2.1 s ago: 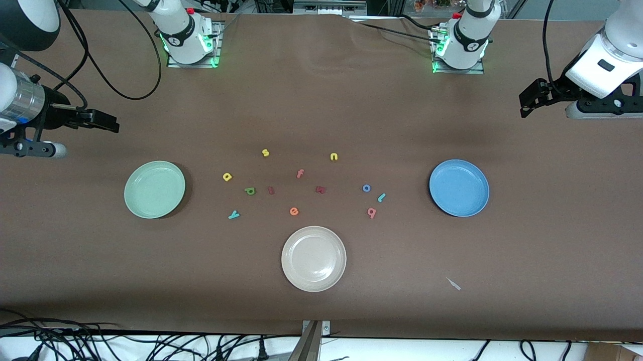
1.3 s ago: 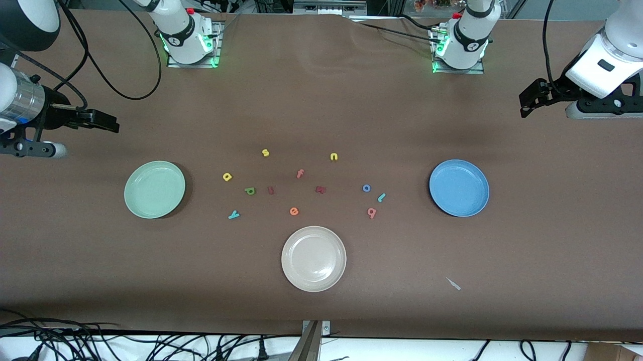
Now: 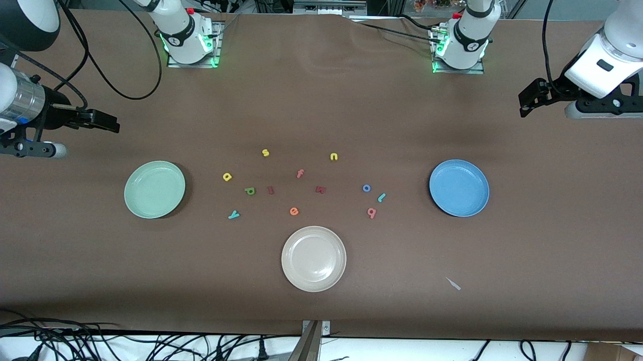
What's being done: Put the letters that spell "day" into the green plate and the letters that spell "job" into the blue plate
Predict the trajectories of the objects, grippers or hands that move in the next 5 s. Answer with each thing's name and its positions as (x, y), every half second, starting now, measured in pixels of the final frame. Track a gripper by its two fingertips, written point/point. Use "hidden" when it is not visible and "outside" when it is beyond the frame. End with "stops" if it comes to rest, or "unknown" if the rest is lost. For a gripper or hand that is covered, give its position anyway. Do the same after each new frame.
robot's left gripper: (523, 113)/(564, 113) (523, 113)/(564, 113) (523, 113)/(564, 113) (523, 113)/(564, 113) (523, 113)/(564, 113) (523, 113)/(564, 113) (523, 113)/(564, 113) (523, 113)/(564, 113) (513, 111)/(554, 112) (494, 113)/(533, 116) (460, 149)/(493, 154)
robot's right gripper: (81, 126)/(117, 129) (81, 126)/(117, 129) (81, 126)/(117, 129) (81, 126)/(117, 129) (81, 126)/(117, 129) (81, 126)/(117, 129) (81, 126)/(117, 129) (81, 127)/(117, 130) (84, 130)/(120, 133) (95, 141)/(129, 144) (120, 145)/(155, 145)

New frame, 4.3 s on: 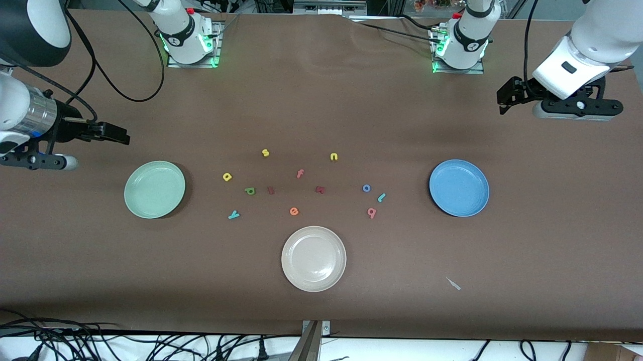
robot's left gripper: (503, 110)/(544, 113) (476, 132)/(512, 136) (430, 163)/(462, 171) (387, 181)/(415, 191) (376, 189)/(398, 199) (374, 189)/(391, 198) (381, 196)/(384, 197) (412, 186)/(414, 188) (461, 189)/(464, 191) (448, 184)/(467, 195) (396, 183)/(421, 198)
robot's right gripper: (92, 138)/(127, 140) (100, 143)/(134, 145) (153, 153)/(187, 150) (180, 169)/(211, 165) (199, 175)/(227, 171) (209, 176)/(234, 170) (214, 184)/(238, 174) (217, 183)/(238, 174) (220, 181)/(235, 174) stops

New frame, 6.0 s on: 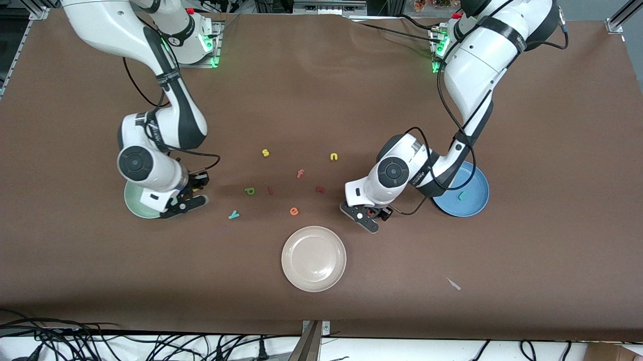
pink letter b: (372, 213) (372, 213) hidden hidden hidden hidden hidden hidden (443, 195) stops
robot's left gripper: (356, 199)/(375, 214) (362, 203)/(379, 216) (369, 210)/(376, 214) (404, 196)/(411, 201) (441, 186)/(447, 191) (445, 183)/(452, 188) (439, 177)/(458, 192) (392, 164)/(418, 177) (358, 175)/(383, 183) (356, 179)/(374, 185) (358, 183)/(375, 188)
robot's right gripper: (192, 190)/(200, 187) (156, 194)/(165, 192) (159, 197)/(185, 193) (202, 190)/(229, 192) (228, 191)/(254, 196) (236, 192)/(258, 196) (242, 191)/(260, 194) (244, 192)/(258, 194) stops

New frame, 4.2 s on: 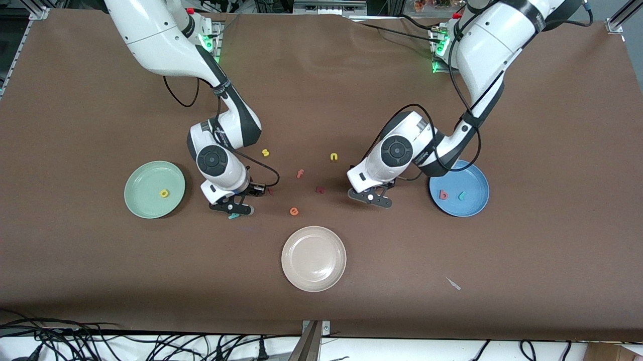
robot's left gripper: (355, 178)/(375, 184) (358, 181)/(376, 186) (360, 184)/(372, 188) (365, 187)/(372, 189) (405, 188)/(413, 191) (454, 185)/(462, 189) (457, 177)/(464, 181) (460, 173)/(484, 185) (478, 173)/(510, 187) (504, 173)/(543, 187) (514, 160)/(554, 171)
robot's right gripper: (246, 192)/(256, 194) (246, 192)/(256, 194) (234, 191)/(245, 192) (187, 188)/(199, 187) (152, 189)/(163, 185) (147, 190)/(173, 184) (180, 185)/(207, 190) (198, 191)/(222, 203) (202, 194)/(223, 210) (213, 197)/(230, 217) (218, 202)/(235, 221)

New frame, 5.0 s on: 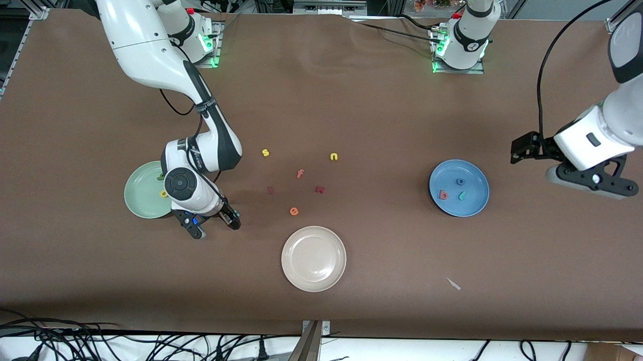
robot's left gripper: (514, 160)/(554, 170) (522, 140)/(562, 147) (516, 133)/(556, 139) (516, 133)/(556, 139) (517, 133)/(557, 138) (514, 132)/(554, 138) (511, 131)/(550, 137) stops
robot's right gripper: (218, 202)/(235, 222) (221, 204)/(237, 224) (224, 205)/(240, 224) (228, 205)/(243, 223) (232, 211)/(242, 222) (234, 214)/(239, 219) (234, 214)/(239, 218) (211, 196)/(218, 198) (181, 181)/(189, 182) (157, 182)/(165, 181) (148, 177)/(174, 175)

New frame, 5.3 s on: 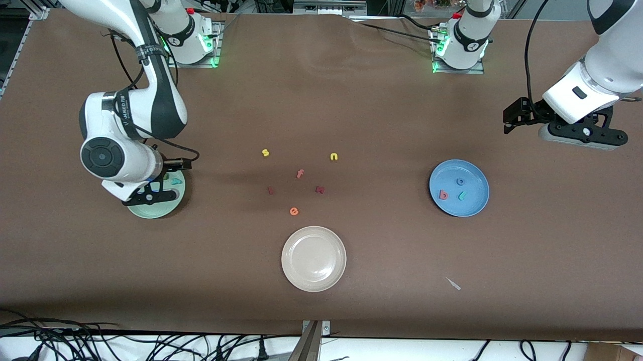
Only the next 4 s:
robot's right gripper: (152, 170)/(183, 167) (151, 156)/(184, 152) (147, 143)/(181, 137) (108, 131)/(145, 128) (84, 136)/(122, 135) stops

